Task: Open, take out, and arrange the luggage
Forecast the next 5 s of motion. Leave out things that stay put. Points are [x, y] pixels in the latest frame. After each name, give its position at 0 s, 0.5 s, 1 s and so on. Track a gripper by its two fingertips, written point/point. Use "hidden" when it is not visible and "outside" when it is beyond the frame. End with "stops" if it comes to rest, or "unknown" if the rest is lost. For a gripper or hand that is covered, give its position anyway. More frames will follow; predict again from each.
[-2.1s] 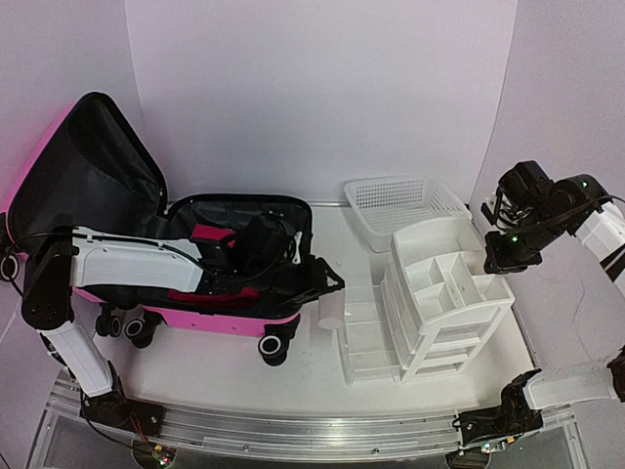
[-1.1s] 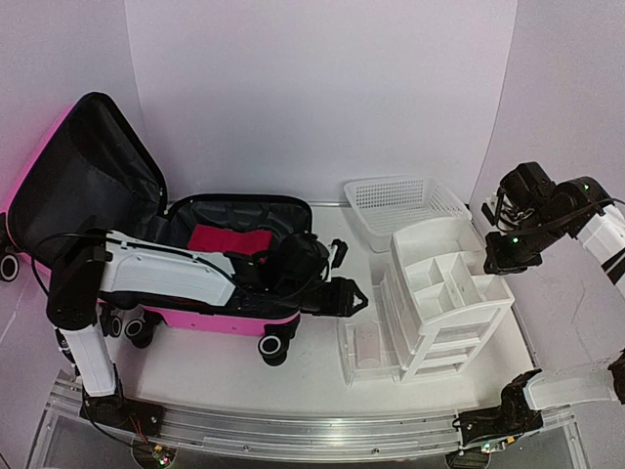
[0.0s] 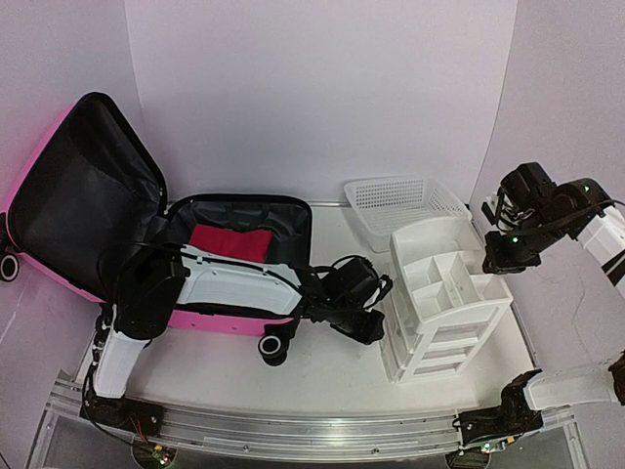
white drawer organizer: [442, 298] [447, 297] [469, 286] [484, 284] [498, 283] [502, 283] [503, 283] [503, 283] [507, 284] stops
robot's left gripper: [375, 336]/[381, 338] [365, 333]/[381, 341] [319, 255]/[339, 269] [246, 212]/[273, 234] [227, 213]/[255, 237] [228, 216]/[258, 241] [233, 214]/[269, 232] [230, 219]/[268, 229] [225, 220]/[264, 230] [214, 220]/[253, 230] [201, 228]/[241, 237]
robot's right gripper: [484, 269]/[488, 268] [490, 268]/[494, 268] [515, 259]/[519, 259] [533, 255]/[536, 254] [542, 252]/[546, 251] [558, 238]/[584, 229] [426, 238]/[453, 226] [425, 286]/[452, 270] [435, 276]/[463, 261] [367, 230]/[391, 220] [365, 245]/[373, 239]

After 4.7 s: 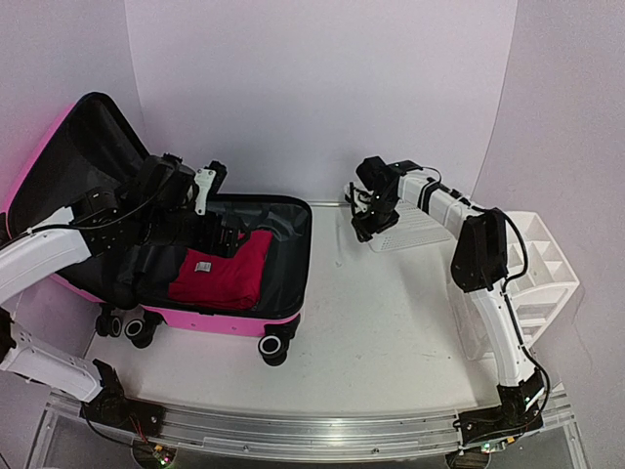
white drawer organizer: [509, 284] [509, 284] [509, 284] [509, 284] [511, 286] [519, 293] stops
white perforated basket: [405, 212] [403, 219] [395, 233] [385, 246] [395, 251] [404, 247] [397, 246] [389, 254] [385, 259] stops
robot's left gripper: [208, 225]/[247, 235] [198, 229]/[238, 234] [200, 241]/[238, 235] [209, 245]/[247, 238] [214, 247]/[251, 242] [215, 250]/[252, 245] [215, 251]/[252, 246] [227, 257]/[259, 258] [250, 236]/[275, 245] [256, 232]/[270, 241] [264, 237]/[266, 238]
robot's right gripper: [362, 240]/[378, 230] [373, 254]/[377, 250] [372, 276]/[376, 271] [372, 298]/[375, 293] [367, 295]/[372, 291] [348, 272]/[354, 270] [326, 275]/[333, 273] [311, 278]/[336, 275] [325, 260]/[356, 257] [326, 267]/[357, 264] [325, 266]/[357, 264]

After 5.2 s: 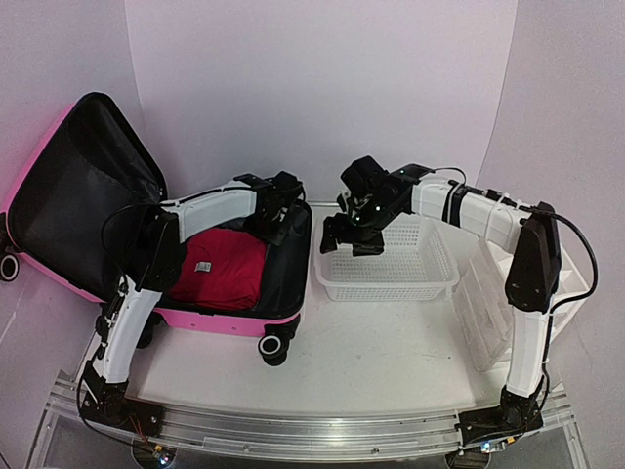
plain red folded shirt: [223, 268] [224, 266] [225, 267] [226, 267] [227, 269] [229, 270] [230, 271] [235, 271] [254, 264] [283, 261] [321, 246]
robot's left gripper: [266, 238]/[266, 239] [267, 227]/[268, 228] [272, 231]/[272, 231] [273, 234]/[273, 234] [279, 241]/[280, 241] [286, 247]/[286, 247] [286, 248]/[286, 249] [270, 242]/[286, 249] [241, 223]/[260, 231] [241, 227]/[259, 234] [243, 230]/[261, 236]
robot's right gripper: [323, 251]/[354, 254] [300, 223]/[324, 240] [289, 206]/[309, 228] [267, 222]/[286, 244] [258, 232]/[273, 251] [254, 230]/[268, 248] [258, 242]/[263, 248] [260, 243]/[261, 245] [268, 223]/[270, 225] [319, 234]/[322, 236] [354, 223]/[356, 224]

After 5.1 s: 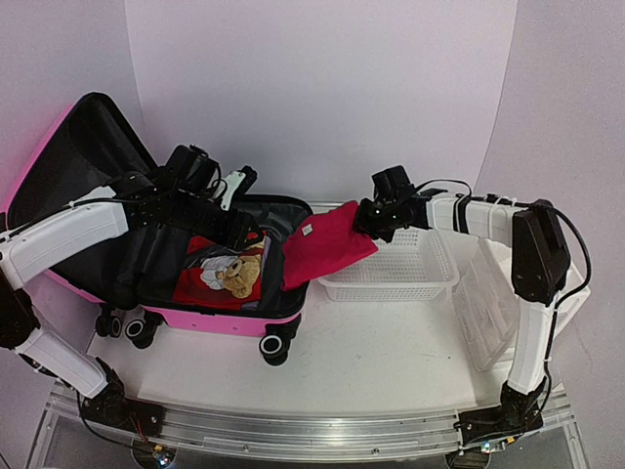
plain red folded shirt: [326, 244] [341, 248] [359, 254] [369, 257] [373, 259] stops
robot's left gripper: [244, 231]/[262, 237] [245, 232]/[262, 238] [245, 232]/[263, 238] [245, 232]/[263, 238] [245, 232]/[263, 238] [240, 230]/[260, 237] [234, 247]/[260, 254] [256, 232]/[276, 239] [254, 230]/[267, 235] stops
robot's right gripper: [357, 226]/[359, 227] [375, 243]/[377, 244] [393, 248]/[395, 249] [401, 253]/[403, 254] [406, 256]/[408, 257] [413, 255]/[427, 257] [407, 239]/[440, 241] [394, 241]/[425, 249] [390, 239]/[420, 249] stops

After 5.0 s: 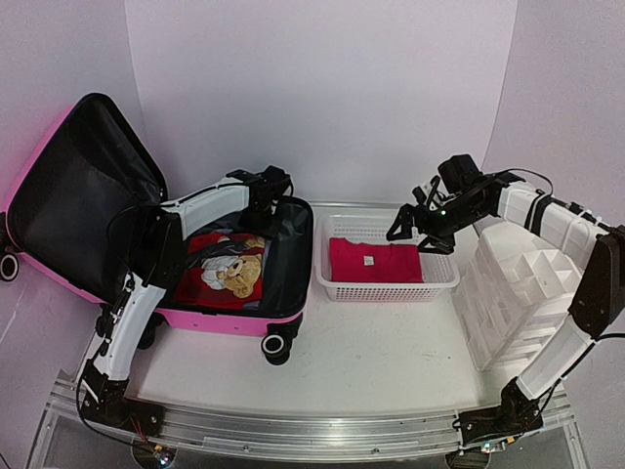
red teddy-bear print shirt: [223, 271] [222, 270] [222, 268] [225, 269] [229, 271] [233, 273] [238, 275] [241, 274] [260, 265] [290, 255] [324, 247]
robot's left gripper: [257, 234]/[266, 237] [262, 236]/[262, 236] [262, 224]/[262, 224] [270, 230]/[270, 230] [277, 236]/[278, 236] [285, 244]/[285, 245] [294, 251]/[294, 251] [294, 255]/[295, 255] [278, 231]/[295, 239] [255, 219]/[272, 226] [258, 224]/[275, 230]
robot's right gripper: [389, 237]/[419, 249] [381, 213]/[409, 233] [335, 195]/[362, 218] [286, 193]/[310, 218] [265, 219]/[288, 244] [257, 232]/[276, 254] [257, 240]/[273, 258] [263, 248]/[264, 250] [269, 244]/[270, 245] [313, 213]/[315, 213] [362, 229]/[363, 230]

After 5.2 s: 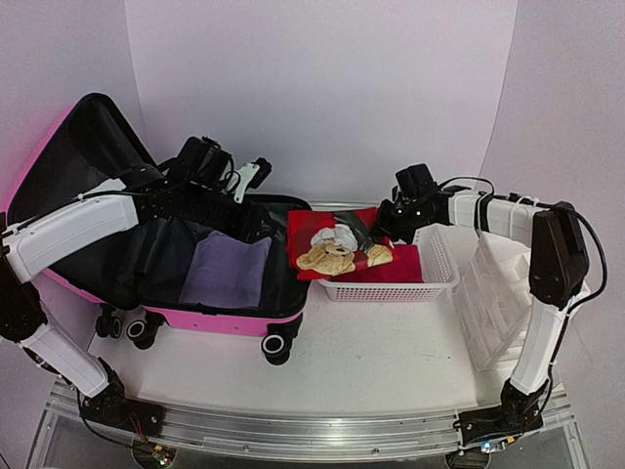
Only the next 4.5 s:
red teddy-bear print shirt: [338, 243] [370, 254] [371, 255] stops
robot's left gripper: [259, 224]/[275, 230] [261, 225]/[277, 231] [261, 225]/[277, 231] [263, 228]/[279, 234] [240, 223]/[261, 228] [243, 237]/[264, 244] [255, 239]/[274, 247] [259, 245]/[265, 248] [261, 240]/[263, 241] [263, 232]/[265, 233]
robot's right gripper: [374, 230]/[376, 231] [395, 242]/[397, 243] [399, 245]/[400, 245] [405, 242]/[407, 243] [413, 239]/[433, 241] [411, 243]/[436, 247] [394, 246]/[418, 251] [375, 241]/[400, 245] [341, 227]/[365, 237] [299, 202]/[325, 226]

